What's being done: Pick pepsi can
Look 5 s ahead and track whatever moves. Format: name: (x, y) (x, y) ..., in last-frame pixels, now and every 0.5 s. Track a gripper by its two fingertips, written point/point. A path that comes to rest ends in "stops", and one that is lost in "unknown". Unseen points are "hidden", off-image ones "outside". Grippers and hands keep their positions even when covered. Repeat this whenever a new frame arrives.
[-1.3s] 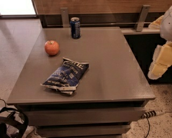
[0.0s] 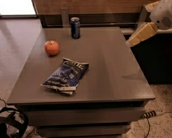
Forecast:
blue Pepsi can: (76, 28) (76, 28) (76, 28) (76, 28) (76, 28) (76, 28) (76, 28) (76, 28) (75, 28) (73, 29) (72, 29)
robot gripper: (127, 44)/(146, 7) (114, 38)/(132, 5) (101, 31)/(118, 4) (92, 32)/(110, 8) (84, 33)/(102, 12) (77, 33)/(94, 15) (71, 32)/(89, 17) (68, 32)/(86, 18) (67, 30)/(78, 21) (68, 28)/(76, 22) (68, 28)/(74, 22)

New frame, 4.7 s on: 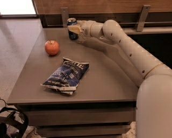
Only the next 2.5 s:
blue Pepsi can: (73, 29) (72, 29) (71, 24) (71, 16) (71, 10) (69, 8)
robot gripper: (68, 28)/(75, 22) (67, 28)/(74, 22) (67, 23)/(73, 17) (67, 15)/(73, 8) (66, 9)/(73, 1) (64, 6)/(71, 0)

